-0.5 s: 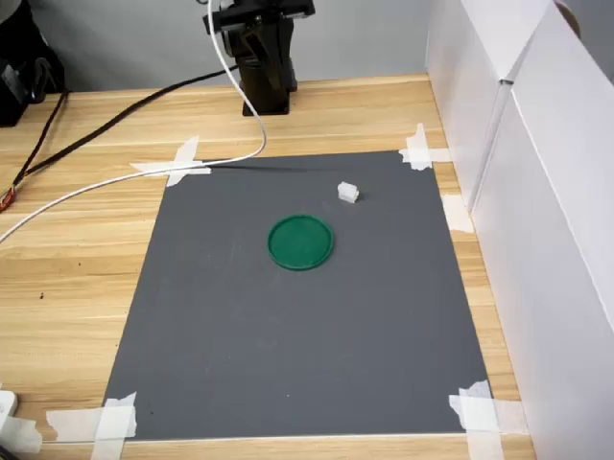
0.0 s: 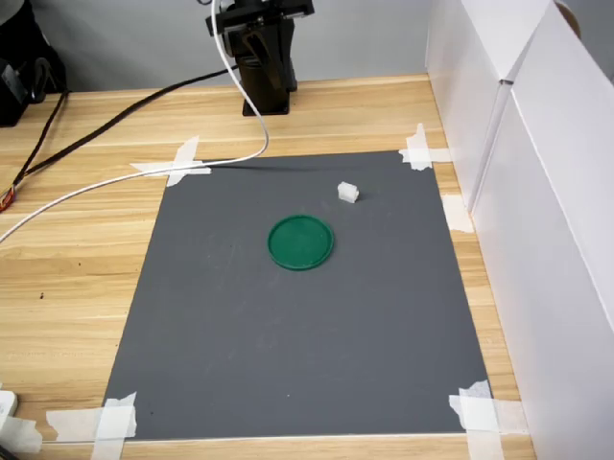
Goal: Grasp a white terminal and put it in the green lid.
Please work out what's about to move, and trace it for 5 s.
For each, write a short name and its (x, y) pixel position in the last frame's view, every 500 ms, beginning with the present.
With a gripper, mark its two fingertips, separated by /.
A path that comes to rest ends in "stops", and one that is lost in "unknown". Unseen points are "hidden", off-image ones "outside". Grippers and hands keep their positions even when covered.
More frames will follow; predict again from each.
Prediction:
gripper: (284, 88)/(284, 88) (290, 86)/(290, 86) (296, 87)/(296, 87) (309, 94)/(288, 110) (331, 94)/(295, 122) (334, 110)/(309, 142) (361, 122)/(340, 157) (357, 141)/(337, 176) (353, 156)/(338, 190) (357, 169)/(341, 203) (357, 177)/(345, 198)

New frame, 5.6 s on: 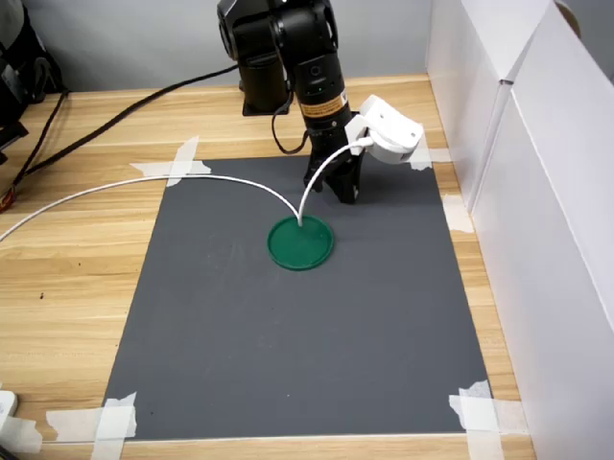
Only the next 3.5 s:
white terminal: (349, 192) (329, 203) (309, 215) (297, 224) (296, 231) (296, 238) stops
gripper: (352, 189)/(347, 196) (356, 180)/(352, 185) (304, 197)/(299, 202) (302, 225)/(297, 231) (308, 224)/(293, 242) (322, 184)/(293, 203) (289, 44)/(288, 44) (261, 35)/(261, 35)

